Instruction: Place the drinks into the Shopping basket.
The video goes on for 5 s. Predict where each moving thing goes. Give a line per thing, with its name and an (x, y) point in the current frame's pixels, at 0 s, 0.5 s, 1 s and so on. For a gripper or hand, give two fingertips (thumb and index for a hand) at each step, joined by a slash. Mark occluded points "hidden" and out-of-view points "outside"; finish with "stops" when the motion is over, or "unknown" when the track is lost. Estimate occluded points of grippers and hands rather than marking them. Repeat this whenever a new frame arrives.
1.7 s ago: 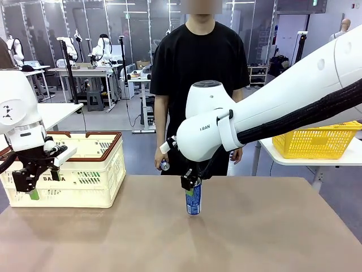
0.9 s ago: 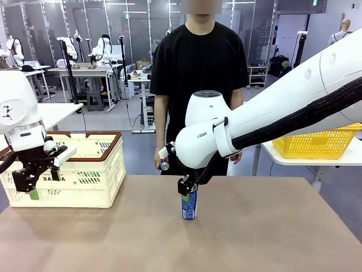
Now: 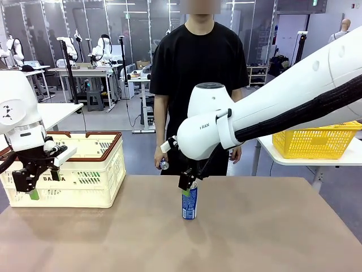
robot's left gripper: (36, 199)/(57, 181) (36, 199)/(57, 182) (36, 199)/(57, 181) (36, 199)/(57, 181) (37, 199)/(58, 182) (71, 195)/(90, 176) (134, 175)/(150, 156) (166, 170)/(180, 153) (177, 179)/(192, 163) (177, 177)/(191, 161) (180, 185)/(196, 170)
robot's right gripper: (200, 180)/(186, 194) (235, 168)/(221, 181) (292, 173)/(274, 183) (305, 180)/(285, 186) stops

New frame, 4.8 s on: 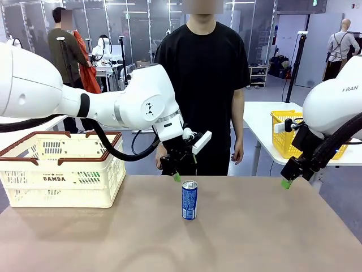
blue drink can: (189, 200) (189, 200) (189, 200) (189, 200) (188, 201) (186, 200) (168, 182) (139, 153) (110, 123) (102, 120) (93, 117)
blue drink can: hidden hidden (166, 164) (166, 164) (164, 165) (160, 164) (155, 164) (148, 163) (142, 163) (138, 164) (135, 164)
hand on the left: (169, 163)/(159, 169) (169, 162)/(160, 169) (170, 162)/(160, 168) (169, 162)/(160, 168) (168, 163)/(158, 169) (164, 162)/(155, 168) (158, 161)/(149, 167) (152, 161)/(143, 167) (145, 160)/(136, 167) (141, 161)/(133, 167) (137, 161)/(129, 168)
hand on the right: (232, 160)/(235, 164) (233, 160)/(236, 164) (233, 159)/(236, 164) (233, 159)/(235, 164) (231, 160)/(234, 164) (227, 159)/(230, 163) (220, 158)/(223, 162) (213, 157)/(216, 162) (206, 156)/(208, 161) (202, 156)/(204, 160) (197, 155)/(200, 160)
robot's left gripper: (179, 181)/(194, 164) (180, 192)/(196, 178) (183, 196)/(198, 183) (182, 200)/(196, 189) (185, 200)/(191, 195) (182, 201)/(192, 193) (167, 181)/(176, 174) (136, 149)/(145, 141) (108, 124)/(113, 115) (107, 124)/(111, 115) (106, 123)/(110, 114)

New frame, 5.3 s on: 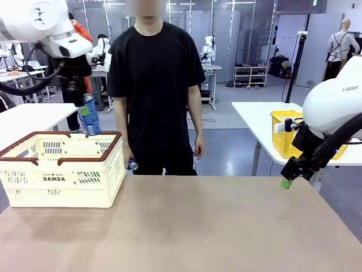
blue drink can: (88, 115) (67, 120) (58, 131) (59, 132) (58, 145) (60, 158) (63, 167) (65, 172) (65, 174) (62, 182) (59, 192)
robot's left gripper: (84, 114)/(86, 106) (60, 117)/(60, 110) (56, 129)/(56, 123) (57, 130)/(57, 124) (55, 144)/(58, 138) (59, 162)/(63, 157) (60, 171)/(65, 167) (61, 176)/(67, 171) (63, 176)/(68, 171) (59, 180)/(67, 171) (55, 174)/(64, 163)

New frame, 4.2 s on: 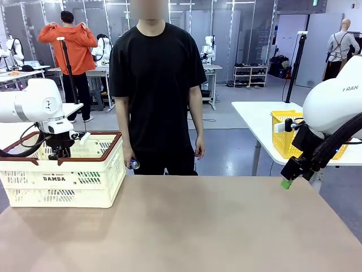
blue drink can: (64, 175) (61, 187) (59, 193) stops
blue drink can: (134, 164) (134, 164) (134, 164) (135, 165) (143, 163) (164, 156) (171, 180) (173, 212) (173, 218) stops
hand on the left: (136, 160)/(128, 167) (136, 160)/(128, 167) (137, 160)/(129, 167) (138, 160)/(129, 168) (148, 160)/(138, 168) (165, 153)/(164, 160) (173, 175)/(170, 185) (177, 204)/(170, 219) (187, 191)/(182, 202) (184, 173)/(180, 177) (172, 167)/(168, 171)
hand on the right: (196, 155)/(199, 160) (196, 155)/(199, 160) (196, 155)/(199, 160) (198, 154)/(200, 159) (206, 155)/(209, 159) (213, 156)/(217, 161) (212, 155)/(215, 159) (209, 153)/(212, 157) (211, 151)/(214, 155) (215, 151)/(217, 155) (212, 153)/(214, 157)
robot's left gripper: (62, 177)/(68, 171) (57, 180)/(66, 171) (52, 168)/(61, 158) (49, 165)/(56, 155) (50, 165)/(57, 155) (50, 165)/(57, 155) (49, 138)/(57, 126) (35, 142)/(51, 129) (25, 179)/(48, 162) (25, 178)/(48, 161) (54, 169)/(79, 154)

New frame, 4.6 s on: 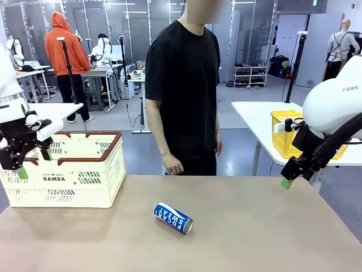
hand on the left: (182, 169)/(179, 173) (169, 166)/(165, 170) (157, 163)/(152, 167) (145, 160)/(139, 165) (134, 158)/(130, 164) (131, 159)/(127, 165) (129, 158)/(126, 165) (128, 158)/(125, 164) (130, 158)/(126, 164) outside outside
hand on the right: (215, 151)/(218, 156) (211, 153)/(213, 158) (206, 155)/(207, 159) (201, 156)/(202, 161) (194, 155)/(196, 159) (191, 154)/(193, 159) stops
robot's left gripper: (25, 178)/(48, 161) (68, 166)/(93, 151) (125, 169)/(148, 159) (136, 177)/(158, 167) (140, 179)/(162, 169) (157, 200)/(177, 188) (166, 215)/(182, 201) (164, 224)/(180, 209) (165, 228)/(180, 212) (169, 226)/(178, 217) (176, 224)/(177, 223)

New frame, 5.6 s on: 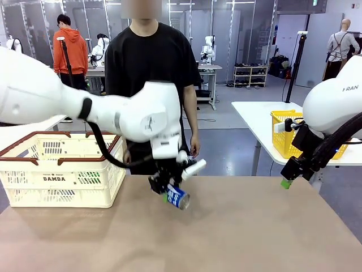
blue drink can: (171, 193) (160, 144) (157, 142) (144, 136) (105, 123) (58, 114) (61, 116) (70, 128) (81, 144) (84, 151) (86, 154)
robot's left gripper: (166, 201)/(178, 193) (153, 152)/(168, 145) (151, 150)/(165, 143) (146, 148)/(160, 141) (93, 123)/(102, 115) (59, 122)/(66, 114) (62, 123)/(68, 115) (71, 135)/(77, 127) (82, 152)/(88, 145) (83, 158)/(90, 151) (84, 163)/(91, 155)

